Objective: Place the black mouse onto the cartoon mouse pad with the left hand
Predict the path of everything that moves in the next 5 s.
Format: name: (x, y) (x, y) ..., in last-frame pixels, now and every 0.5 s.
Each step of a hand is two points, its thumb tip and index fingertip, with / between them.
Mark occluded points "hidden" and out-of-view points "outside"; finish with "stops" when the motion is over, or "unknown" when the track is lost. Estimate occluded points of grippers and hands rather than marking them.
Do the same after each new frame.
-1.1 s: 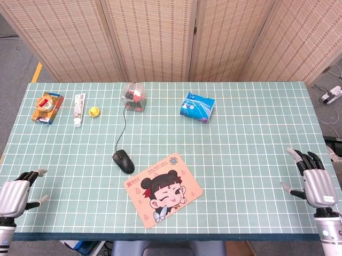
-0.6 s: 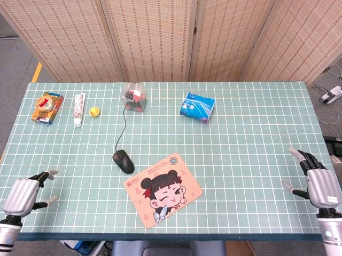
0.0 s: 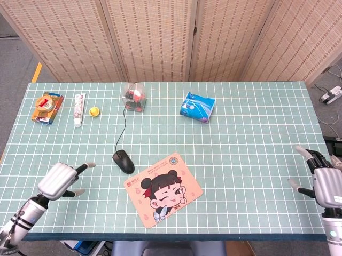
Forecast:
black wired mouse: (123, 162) (123, 162) (123, 162) (123, 162) (123, 162) (124, 162) (127, 165) (137, 174) (150, 185) (159, 189) (161, 189)
left robot hand: (84, 190)/(95, 165) (111, 184)/(130, 160) (119, 174)/(140, 155) (119, 173)/(139, 156) (119, 171)/(138, 157) (120, 171)/(135, 160) (124, 174)/(139, 163) (133, 183)/(149, 172) (146, 194)/(163, 184) (156, 197)/(172, 189) (155, 198)/(175, 189)
right robot hand: (289, 180)/(297, 147) (299, 177)/(309, 145) (302, 174)/(315, 143) (302, 175)/(313, 143) (301, 175)/(313, 143) (302, 175)/(313, 143) (302, 175)/(314, 143) (306, 175)/(319, 143) (313, 175)/(329, 143) (318, 175)/(336, 143) (318, 176)/(336, 143)

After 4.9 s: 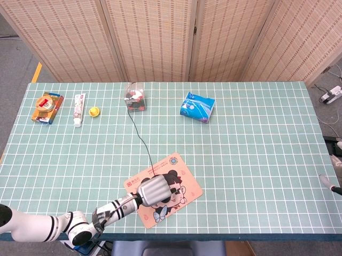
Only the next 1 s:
left robot hand: (158, 198)/(178, 191) (145, 195)/(162, 181) (109, 184)/(126, 163)
right robot hand: (320, 175)/(338, 143) (314, 177)/(329, 143) (306, 178)/(317, 145)

